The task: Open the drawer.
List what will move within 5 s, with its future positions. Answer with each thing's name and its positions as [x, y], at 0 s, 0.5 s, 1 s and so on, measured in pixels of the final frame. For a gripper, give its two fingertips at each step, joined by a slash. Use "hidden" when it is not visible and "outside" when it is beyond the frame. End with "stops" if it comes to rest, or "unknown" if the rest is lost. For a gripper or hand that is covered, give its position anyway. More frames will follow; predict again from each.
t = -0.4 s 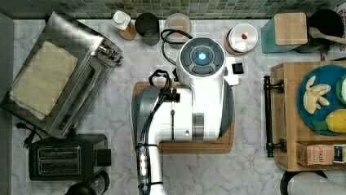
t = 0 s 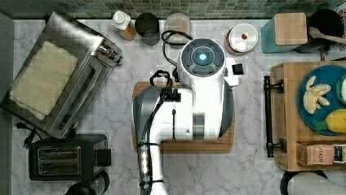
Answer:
wooden drawer with black handle: [312, 116] [312, 116] [312, 116] [312, 116] [312, 116] [312, 116] [312, 116] [312, 116] [312, 116] [310, 117] [304, 117]
gripper: [208, 97]/[186, 81] [210, 97]/[186, 83] [221, 104]/[195, 101] [252, 107]/[225, 104] [279, 107]/[252, 106] [291, 108]/[265, 110] [284, 111]/[259, 112] [282, 111]/[257, 112] [279, 109]/[255, 110] [271, 113]/[248, 113] [267, 113]/[244, 113]

